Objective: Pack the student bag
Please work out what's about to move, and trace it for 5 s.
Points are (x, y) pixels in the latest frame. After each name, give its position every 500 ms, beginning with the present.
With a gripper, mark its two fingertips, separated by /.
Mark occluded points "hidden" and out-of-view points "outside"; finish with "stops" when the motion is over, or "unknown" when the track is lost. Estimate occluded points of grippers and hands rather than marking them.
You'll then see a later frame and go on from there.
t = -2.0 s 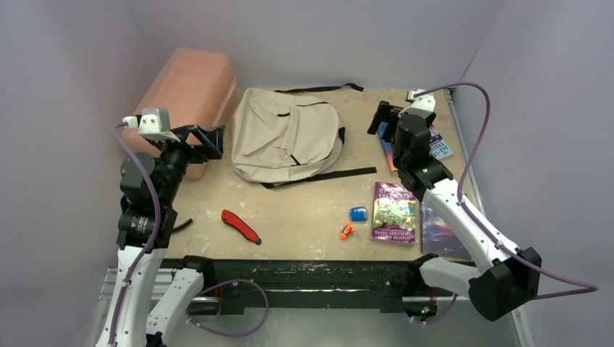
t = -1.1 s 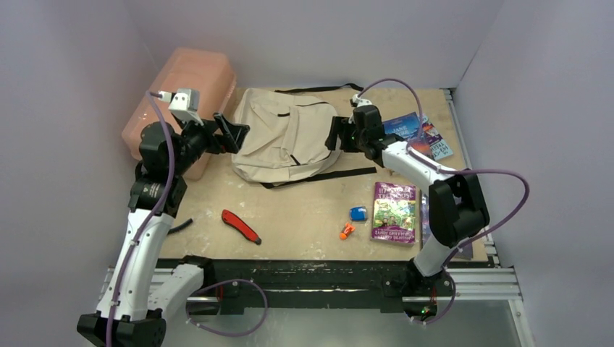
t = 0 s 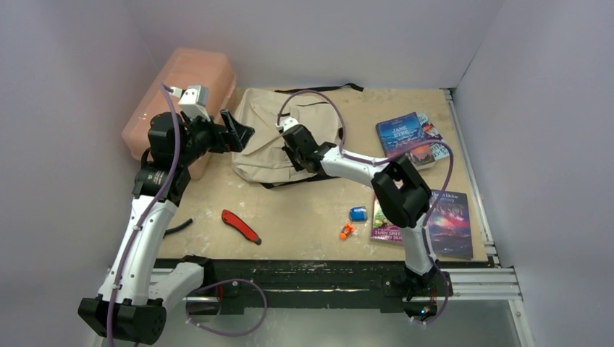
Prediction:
beige backpack: (286, 135) (293, 140) (291, 140) (290, 140) (292, 140) (285, 146) (287, 150) (287, 151) (287, 152) (288, 155) (291, 160)
robot's left gripper: (228, 128)/(253, 129) (263, 146)/(284, 141) (288, 185)/(305, 171) (274, 191)/(292, 176) (277, 179)/(277, 179) (258, 183)/(258, 183) (276, 173)/(298, 169) (304, 157)/(319, 158) (308, 164)/(315, 165) (304, 161)/(304, 161) (293, 166)/(293, 166)
robot's right gripper: (299, 158)/(299, 158) (309, 148)/(309, 148) (303, 157)/(303, 157) (303, 157)/(303, 157) (303, 158)/(303, 158) (344, 152)/(344, 152) (326, 155)/(326, 155) (323, 155)/(323, 155) (323, 154)/(323, 154) (334, 148)/(334, 148) (353, 126)/(353, 126)

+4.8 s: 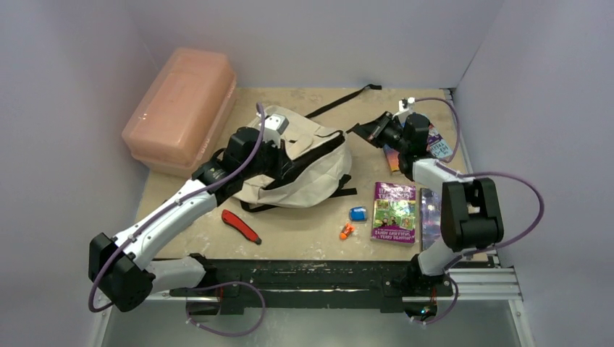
beige backpack: (290, 160) (293, 160) (291, 168) (290, 171) (286, 169) (283, 167) (284, 169) (290, 176) stops
robot's left gripper: (293, 163)/(293, 163) (296, 172)/(305, 175) (309, 142)/(327, 146) (319, 151)/(321, 151) (304, 146)/(304, 146) (297, 141)/(297, 141) (299, 138)/(299, 138) (306, 137)/(306, 137) (313, 140)/(313, 140) (318, 146)/(318, 146) (322, 150)/(322, 150)
robot's right gripper: (354, 128)/(354, 128) (344, 119)/(344, 119) (334, 125)/(334, 125) (333, 126)/(333, 126) (332, 123)/(332, 123) (319, 109)/(319, 109) (317, 104)/(317, 104) (332, 102)/(333, 102) (375, 114)/(386, 120) (417, 140)/(428, 156) (368, 145)/(380, 156)

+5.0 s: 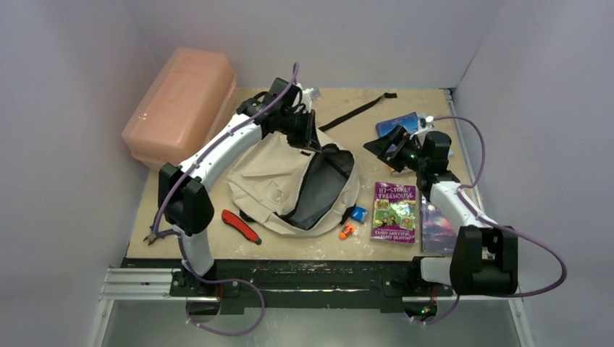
beige backpack: (294, 178) (294, 178) (294, 176) (293, 167) (288, 167) stops
blue and orange Jane Eyre book: (405, 143) (405, 143) (405, 143) (405, 143) (405, 143) (405, 143) (405, 143) (402, 142) (400, 142) (397, 139) (389, 143)
robot's left gripper: (322, 150)/(322, 150) (324, 156)/(324, 156) (309, 160)/(325, 166) (293, 147)/(294, 148) (282, 145)/(282, 145) (290, 151)/(290, 151) (294, 153)/(294, 153) (297, 154)/(297, 154) (297, 155)/(297, 155) (297, 154)/(297, 154) (294, 149)/(294, 149)
robot's right gripper: (365, 145)/(378, 155) (327, 140)/(337, 157) (320, 144)/(320, 144) (316, 120)/(316, 120) (342, 111)/(352, 125) (416, 150)/(426, 169) (414, 157)/(421, 175) (411, 152)/(416, 168) (409, 159)/(409, 165) (411, 155)/(411, 159) (398, 139)/(401, 143)

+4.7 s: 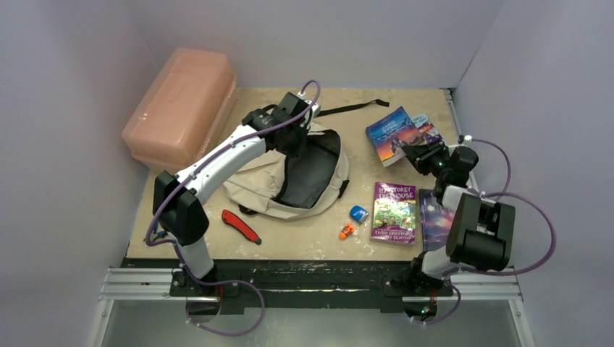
blue and orange Jane Eyre book: (395, 136) (382, 148) (370, 161) (381, 143) (354, 136) (330, 158) (319, 180) (315, 185) (315, 184) (316, 172) (308, 153)
robot's left gripper: (296, 154)/(296, 154) (287, 142)/(287, 142) (287, 144)/(287, 144) (288, 146)/(288, 146) (287, 145)/(287, 145) (291, 137)/(291, 137) (305, 160)/(305, 160) (310, 163)/(310, 163) (309, 164)/(309, 164) (293, 140)/(293, 140) (294, 133)/(294, 133)
robot's right gripper: (404, 147)/(405, 151) (397, 145)/(401, 148) (394, 149)/(397, 154) (407, 129)/(409, 134) (381, 120)/(382, 125) (353, 147)/(354, 152) (346, 171)/(348, 175) (336, 178)/(342, 187) (335, 184)/(336, 186) (336, 173)/(338, 177) (326, 147)/(326, 152)

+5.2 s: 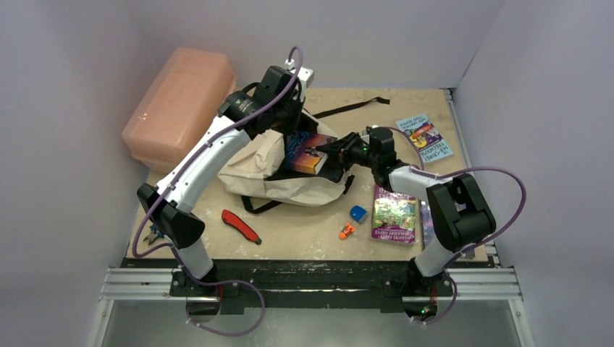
beige backpack: (284, 160) (288, 163) (291, 163) (297, 157) (290, 158) (284, 161) stops
blue and orange Jane Eyre book: (302, 152) (302, 148) hidden (306, 133) (293, 151) (279, 161) (278, 161) (279, 162) (281, 162) (281, 162) hidden
robot's left gripper: (297, 127)/(297, 127) (311, 134)/(311, 134) (315, 134)/(315, 134) (321, 111)/(321, 111) (304, 134)/(304, 134) (305, 139)/(305, 139) (306, 139)/(306, 139) (303, 144)/(303, 144) (300, 146)/(300, 146) (293, 149)/(293, 149) (304, 160)/(304, 160)
robot's right gripper: (318, 148)/(319, 153) (304, 154)/(305, 158) (295, 149)/(296, 153) (307, 140)/(308, 144) (310, 149)/(312, 152) (293, 155)/(295, 158) (288, 156)/(291, 159) (294, 151)/(305, 158) (305, 151)/(322, 155) (337, 143)/(356, 148) (329, 164)/(341, 168)

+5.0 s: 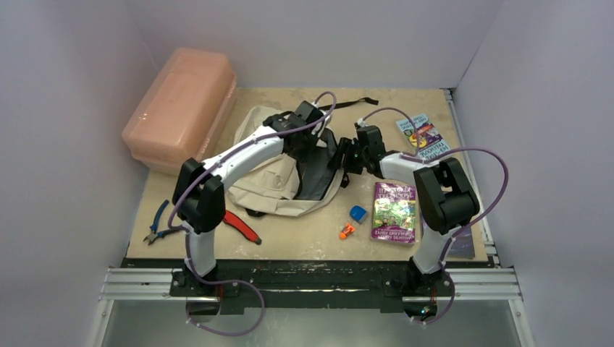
beige backpack: (282, 163) (282, 157) (278, 154) stops
purple Treehouse book: (394, 213) (394, 213) (394, 213) (394, 213) (394, 213) (393, 207) (384, 179) (382, 178) (380, 176) (378, 174) (376, 164)
robot's left gripper: (304, 160)/(304, 160) (299, 166)/(299, 166) (285, 151)/(307, 160) (342, 168)/(365, 174) (373, 193)/(390, 195) (379, 193)/(389, 192) (366, 160)/(377, 157) (358, 168)/(375, 166) (363, 178)/(380, 177) (361, 177)/(378, 174) (356, 173)/(373, 169)
robot's right gripper: (329, 165)/(341, 168) (331, 169)/(335, 172) (349, 145)/(370, 153) (405, 179)/(424, 199) (406, 190)/(420, 206) (404, 189)/(414, 200) (391, 153)/(405, 165) (394, 171)/(407, 180) (390, 174)/(398, 180) (385, 174)/(386, 175) (388, 169)/(388, 169)

